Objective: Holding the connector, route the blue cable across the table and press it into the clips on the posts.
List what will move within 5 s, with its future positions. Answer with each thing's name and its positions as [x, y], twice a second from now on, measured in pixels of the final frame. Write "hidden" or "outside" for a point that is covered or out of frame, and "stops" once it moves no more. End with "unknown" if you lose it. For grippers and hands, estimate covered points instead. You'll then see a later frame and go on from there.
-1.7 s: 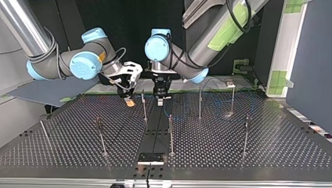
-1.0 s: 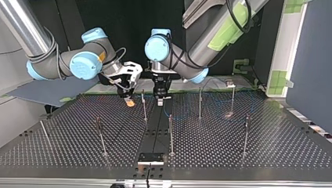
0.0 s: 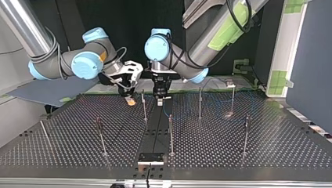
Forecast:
robot's left gripper: [160, 105] [160, 105] [164, 93] [165, 92] [167, 97] [165, 102] [163, 109] [167, 111] [169, 108] [162, 98] [156, 94]
robot's right gripper: [134, 98] [139, 86] [139, 86] [139, 86] [135, 97] [130, 101] [128, 100] [129, 99] [131, 96] [130, 91] [125, 90]

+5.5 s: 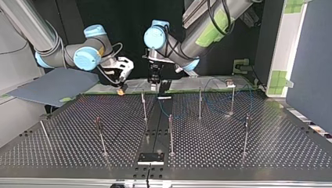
blue cable: [199, 98] [199, 98] [199, 99] [197, 100] [196, 101] [195, 101] [195, 101] stops
robot's left gripper: [153, 90] [152, 93] [154, 97] [155, 105] [159, 109] [161, 104] [157, 94] [140, 87] [122, 79] [126, 84] [124, 94]
robot's right gripper: [123, 89] [123, 88] [122, 91] [118, 95] [114, 100] [113, 100] [111, 100] [106, 95] [102, 94] stops

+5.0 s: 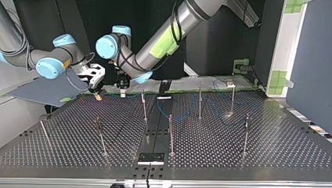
blue cable: [192, 101] [192, 101] [192, 101] [192, 101] [190, 102] [188, 102] [185, 103] [183, 104] stops
robot's left gripper: [124, 94] [122, 100] [121, 99] [120, 98] [123, 99] [121, 101] [115, 106] [111, 112] [110, 122] [113, 128] [116, 132]
robot's right gripper: [102, 94] [102, 95] [101, 96] [101, 97] [96, 102] [87, 112] [80, 116] [78, 118] [76, 121] [76, 123] [78, 123]

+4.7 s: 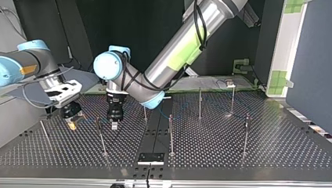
robot's left gripper: [114, 129] [116, 131] [114, 125] [116, 115] [112, 107] [110, 102] [118, 97] [127, 89] [136, 77] [145, 69] [162, 69]
robot's right gripper: [79, 122] [77, 124] [77, 124] [77, 124] [78, 124] [79, 124] [81, 124] [82, 123] [83, 123] [85, 123] [87, 123]

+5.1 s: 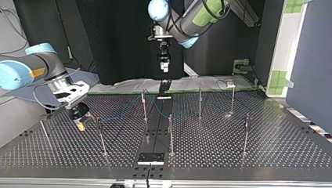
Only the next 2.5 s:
robot's left gripper: [164, 70] [171, 64] [177, 55] [183, 46] stops

